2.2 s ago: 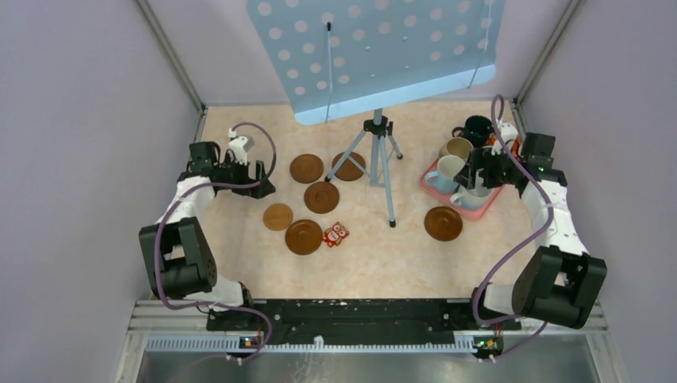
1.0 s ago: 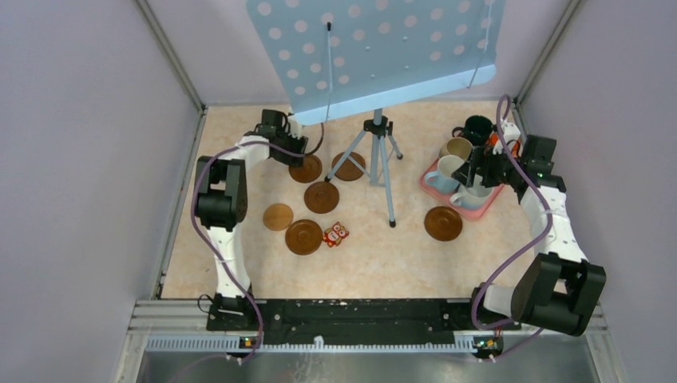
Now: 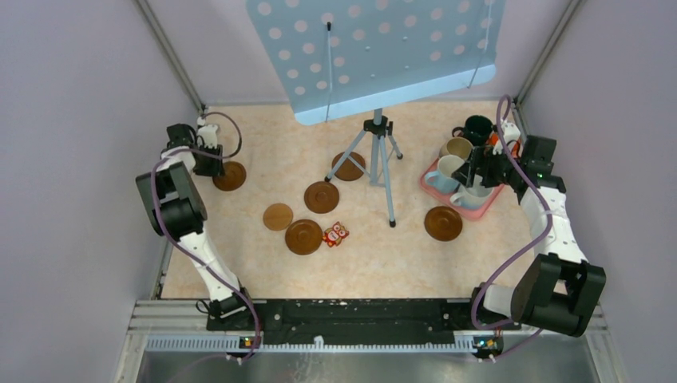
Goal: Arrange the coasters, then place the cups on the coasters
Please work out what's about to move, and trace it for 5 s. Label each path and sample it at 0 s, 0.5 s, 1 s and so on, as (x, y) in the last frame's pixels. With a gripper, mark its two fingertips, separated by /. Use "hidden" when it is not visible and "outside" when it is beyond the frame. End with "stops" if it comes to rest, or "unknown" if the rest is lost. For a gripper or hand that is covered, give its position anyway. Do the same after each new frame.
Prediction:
dark brown wooden coaster: (230, 176) (238, 166) (242, 165) hidden hidden (243, 165) stops
dark brown wooden coaster: (348, 166) (348, 166) (348, 166) (348, 166) (348, 166) (348, 166) (349, 165) (334, 160) (301, 155) (284, 165) (282, 175)
robot's left gripper: (217, 173)/(225, 174) (225, 160)/(234, 162) (240, 147)/(256, 151) (304, 143)/(319, 152) (324, 148)/(339, 158) (333, 146)/(348, 158) (336, 146)/(350, 160) (329, 142)/(340, 153) (287, 147)/(295, 153) (271, 159)/(279, 165) (264, 166)/(282, 176)
robot's right gripper: (453, 174)/(476, 171) (454, 173)/(477, 170) (454, 173)/(477, 170) (454, 173)/(477, 170) (454, 174)/(477, 172) (454, 174)/(477, 172) (455, 175)/(478, 172) (450, 179)/(471, 174) (446, 180)/(466, 174) (442, 181)/(460, 174) (435, 184)/(450, 178)

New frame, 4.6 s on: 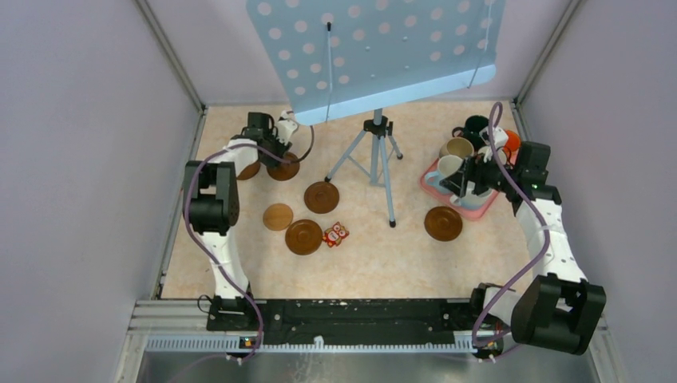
light blue music stand: (376, 93) (376, 93) (376, 93) (376, 93) (376, 91) (379, 83) (383, 70) (388, 55) (391, 43) (392, 38) (392, 37)
robot's left gripper: (271, 160)/(279, 166) (263, 168)/(281, 177) (301, 179)/(309, 186) (327, 182)/(334, 188) (334, 172)/(341, 177) (335, 164)/(343, 168) (337, 152)/(346, 157) (339, 143)/(348, 147) (341, 133)/(351, 137) (343, 128)/(353, 133) (333, 139)/(345, 146)
robot's right gripper: (441, 181)/(458, 174) (433, 185)/(447, 179) (401, 207)/(408, 202) (386, 210)/(392, 205) (381, 206)/(388, 201) (377, 195)/(384, 192) (378, 182)/(385, 180) (379, 169)/(386, 167) (382, 153)/(389, 151) (383, 151)/(390, 149) (385, 139)/(397, 133)

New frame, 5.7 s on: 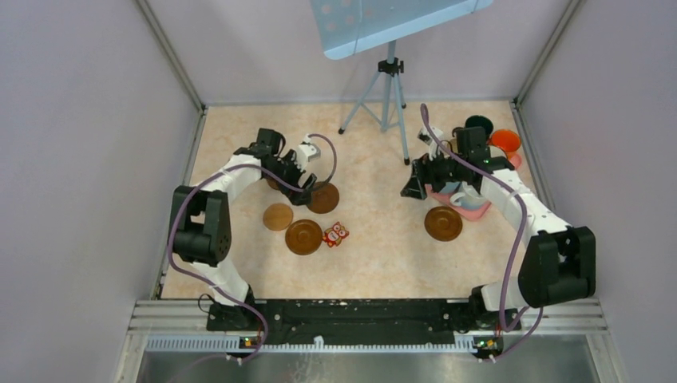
dark brown wooden coaster: hidden (243, 165) (243, 165) (243, 165) (243, 165) (243, 165) (243, 165) (243, 166) (241, 174) (241, 178) hidden
dark brown wooden coaster: (322, 197) (322, 197) (327, 188) (329, 182) (331, 176) (333, 171) stops
robot's left gripper: (299, 185)/(312, 202) (310, 182)/(321, 201) (317, 174)/(325, 185) (324, 156)/(332, 165) (315, 154)/(330, 168) (252, 142)/(270, 150) (228, 159)/(246, 164) (228, 165)/(241, 169) (225, 172)/(238, 176) (226, 165)/(245, 172) (266, 196)/(279, 207)

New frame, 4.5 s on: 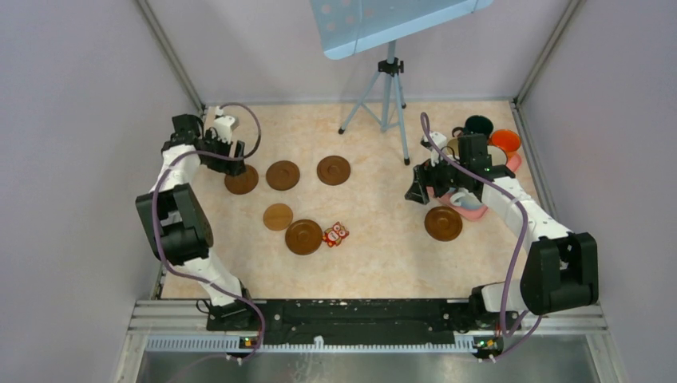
dark brown wooden coaster: (304, 237) (304, 237) (302, 240) (298, 247) (295, 254) (264, 248) (235, 231) stops
robot's left gripper: (228, 163)/(247, 170) (271, 199)/(284, 211) (293, 205)/(303, 224) (299, 220)/(306, 237) (291, 238)/(294, 250) (253, 236)/(259, 245) (224, 220)/(232, 228) (223, 212)/(233, 222) (246, 194)/(256, 209) (295, 208)/(301, 224) (322, 216)/(325, 227)

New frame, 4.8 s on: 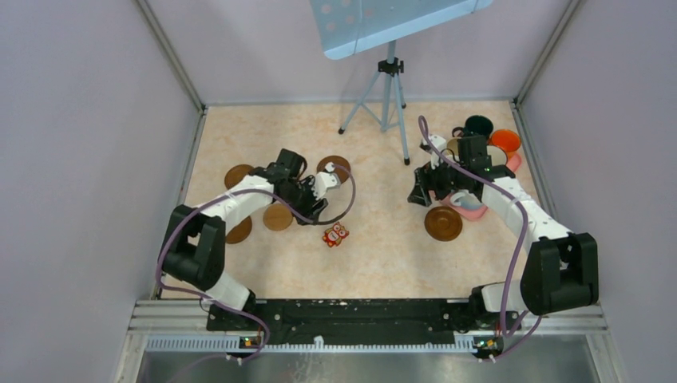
dark brown wooden coaster: (443, 223) (443, 223) (443, 223) (443, 223) (413, 214) (368, 210) (343, 214) (334, 218) stops
red owl figure: (335, 235) (346, 246) (355, 256) stops
robot's left gripper: (312, 211)/(318, 223) (334, 227)/(336, 236) (348, 225)/(351, 246) (296, 170)/(310, 185) (278, 162)/(297, 173) (264, 164)/(285, 171) (250, 171)/(270, 174) (250, 180)/(269, 185) (255, 203)/(269, 208) (265, 210)/(278, 215) (271, 214)/(285, 221)
robot's right gripper: (409, 198)/(422, 188) (430, 206)/(438, 198) (437, 229)/(446, 219) (430, 238)/(438, 226) (406, 224)/(411, 216) (356, 220)/(359, 212) (331, 227)/(333, 220) (328, 232)/(331, 222) (338, 207)/(342, 197) (374, 202)/(381, 193) (398, 205)/(405, 196)

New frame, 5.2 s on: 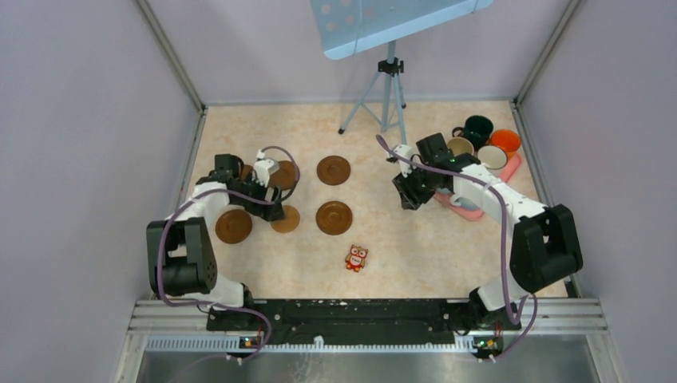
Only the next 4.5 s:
pink tray: (471, 175) (471, 175) (471, 175) (471, 175) (471, 175) (471, 175) (465, 185) (462, 196) (461, 202) (461, 203)
dark green mug: (476, 131) (476, 131) (476, 131) (476, 131) (476, 131) (476, 131) (460, 139) (450, 147) (447, 153) (446, 154)
orange cup: (505, 143) (505, 143) (505, 143) (505, 143) (505, 143) (504, 143) (490, 147) (481, 152) (478, 155) (477, 156)
beige mug: (457, 151) (458, 151) (458, 151) (459, 150) (459, 150) (459, 150) (451, 159) (446, 170) (444, 177) hidden
white mug with dark rim: (490, 161) (491, 161) (492, 161) (493, 162) (493, 162) (493, 162) (484, 168) (481, 175) (481, 180) (481, 181)
light blue mug: (446, 173) (449, 173) (451, 173) (453, 173) (455, 175) (455, 175) (453, 188) (453, 200) (456, 208) (457, 210)
pale grey-white mug: (473, 193) (473, 193) (474, 193) (475, 194) (476, 194) (476, 194) (475, 206) (479, 215) (484, 221) (485, 222)
robot's left gripper: (268, 207)/(285, 216) (266, 191)/(286, 202) (266, 190)/(286, 201) (266, 189)/(285, 200) (264, 188)/(284, 198) (263, 186)/(283, 196) (263, 184)/(283, 195) (263, 183)/(283, 194) (263, 181)/(283, 192) (267, 178)/(286, 190)
robot's right gripper: (404, 206)/(411, 198) (407, 191)/(415, 185) (410, 192)/(418, 185) (416, 191)/(425, 184) (414, 192)/(421, 187) (419, 190)/(420, 188) (416, 207)/(417, 206) (419, 224)/(420, 223) (427, 236)/(428, 234) (421, 237)/(427, 225)

